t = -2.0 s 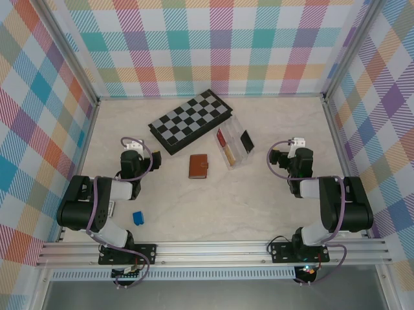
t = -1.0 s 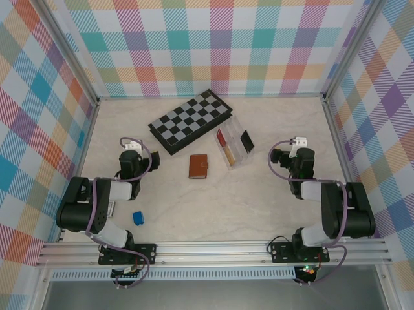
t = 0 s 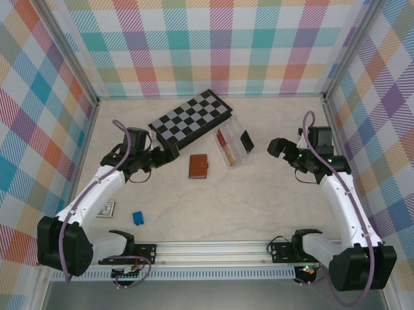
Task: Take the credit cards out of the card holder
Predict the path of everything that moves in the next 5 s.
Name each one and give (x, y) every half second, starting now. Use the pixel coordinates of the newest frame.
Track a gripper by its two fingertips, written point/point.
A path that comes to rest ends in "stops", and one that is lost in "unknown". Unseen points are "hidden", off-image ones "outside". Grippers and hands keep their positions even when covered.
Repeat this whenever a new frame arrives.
brown leather card holder: (199, 166) (199, 166) (199, 166) (199, 166) (199, 166) (195, 163) hidden hidden hidden hidden (202, 187)
robot's left gripper: (160, 161)/(177, 153) (180, 178)/(193, 172) (185, 176)/(194, 171) (187, 175)/(194, 171) (189, 175)/(196, 170) (190, 170)/(192, 169) (177, 173)/(179, 173) (187, 186)/(192, 188) (181, 183)/(199, 187) (152, 189)/(174, 182) (152, 195)/(173, 186)
robot's right gripper: (270, 148)/(289, 158) (227, 166)/(245, 168) (208, 167)/(217, 168) (205, 168)/(211, 168) (205, 169)/(212, 169) (206, 167)/(215, 168) (223, 163)/(238, 164) (240, 164)/(256, 167) (235, 169)/(249, 171) (202, 174)/(216, 172) (204, 177)/(218, 174)

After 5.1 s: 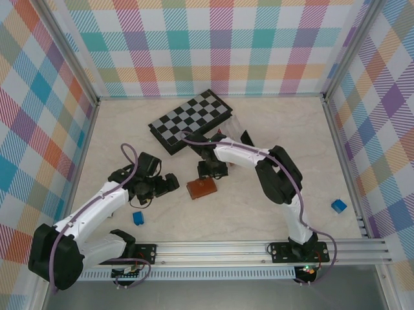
brown leather card holder: (202, 187) (205, 190) (209, 192) (210, 193) (210, 193) (210, 193) (210, 191) (209, 190) (209, 191) stops
robot's left gripper: (153, 196)/(174, 186) (168, 204)/(183, 191) (185, 197)/(194, 188) (193, 196)/(199, 190) (196, 196)/(201, 191) (200, 195)/(204, 190) (203, 192)/(205, 191) (204, 190)/(204, 189) (202, 191)/(203, 190) (201, 192)/(201, 192) (198, 194)/(200, 192)
robot's right gripper: (206, 178)/(220, 175) (217, 189)/(229, 189) (208, 189)/(218, 188) (208, 191)/(218, 190) (209, 190)/(218, 190) (209, 190)/(218, 190) (209, 188)/(221, 189) (208, 189)/(221, 188) (211, 188)/(221, 188) (225, 187)/(232, 187) (217, 187)/(225, 187)

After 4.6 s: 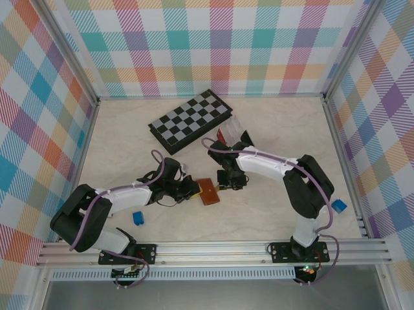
brown leather card holder: (208, 192) (207, 193) (206, 194) (206, 192) (207, 189) (204, 188) (197, 189) (199, 190) (209, 189) stops
robot's left gripper: (200, 192)/(201, 192) (198, 194)/(199, 193) (197, 194)/(197, 193) (190, 195)/(197, 191) (177, 185)/(196, 172) (169, 182)/(188, 169) (169, 181)/(188, 169) (173, 183)/(188, 173) (188, 188)/(196, 182) (196, 185)/(203, 180) (213, 185)/(218, 181)
robot's right gripper: (225, 188)/(233, 188) (215, 187)/(223, 186) (209, 189)/(221, 188) (214, 189)/(215, 189) (218, 182)/(219, 182) (210, 180)/(210, 180) (204, 177)/(205, 177) (222, 179)/(223, 179) (236, 189)/(236, 189) stops

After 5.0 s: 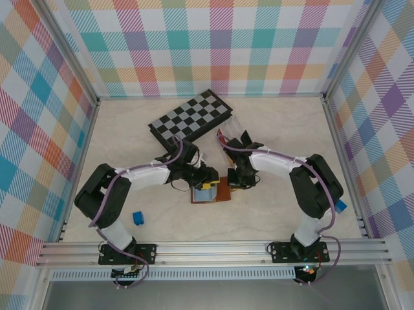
robot's left gripper: (214, 185)/(219, 181) (219, 188)/(224, 185) (219, 188)/(219, 188) (219, 188)/(219, 188) (205, 183)/(210, 181) (195, 188)/(203, 185) (194, 191)/(202, 187) (195, 193)/(203, 190) (201, 191)/(208, 188) (213, 184)/(220, 179) (216, 186)/(222, 182)
robot's right gripper: (236, 188)/(236, 188) (234, 184)/(238, 185) (228, 183)/(229, 184) (227, 195)/(227, 195) (227, 195)/(227, 195) (227, 195)/(227, 195) (227, 195)/(227, 195) (227, 195)/(227, 195) (227, 195)/(227, 195) (227, 195)/(227, 195) (230, 194)/(230, 194)

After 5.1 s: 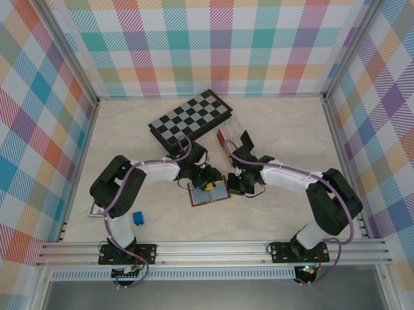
brown leather card holder: (210, 191) (210, 191) (210, 191) (210, 191) (210, 191) (210, 191) (213, 190) (216, 188) stops
robot's left gripper: (216, 186)/(221, 182) (216, 186)/(218, 184) (204, 182)/(210, 178) (193, 188)/(201, 183) (195, 188)/(203, 183) (201, 188)/(208, 184) (212, 186)/(219, 181) (217, 182)/(224, 176) (220, 180)/(224, 177) (221, 177)/(225, 174) (205, 175)/(211, 171)
robot's right gripper: (229, 192)/(230, 192) (225, 192)/(226, 192) (226, 192)/(226, 192) (226, 192)/(226, 192) (225, 192)/(225, 192) (225, 192)/(225, 192) (226, 192)/(226, 192) (229, 190)/(229, 190) (225, 185)/(233, 186) (222, 186)/(229, 186) (230, 184)/(235, 185)

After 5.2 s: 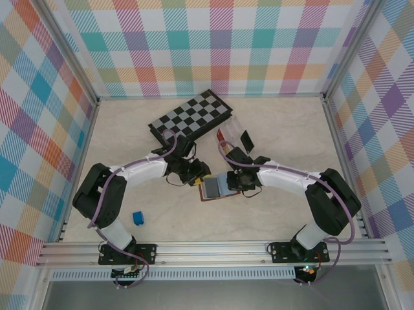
brown leather card holder: (219, 187) (219, 187) (219, 187) (219, 187) (217, 186) (212, 185) (205, 187) stops
robot's left gripper: (203, 180)/(209, 176) (202, 186)/(209, 181) (204, 185)/(210, 181) (205, 183)/(209, 181) (210, 182)/(212, 181) (203, 179)/(203, 179) (202, 182)/(207, 180) (211, 181)/(217, 178) (196, 182)/(200, 179) (202, 182)/(204, 180) (201, 185)/(204, 183)
robot's right gripper: (232, 185)/(236, 185) (232, 186)/(236, 186) (232, 186)/(235, 187) (232, 186)/(236, 187) (232, 187)/(236, 187) (223, 185)/(231, 186) (220, 182)/(234, 184) (227, 181)/(241, 184) (214, 177)/(219, 177) (216, 187)/(218, 187) (217, 189)/(220, 189)

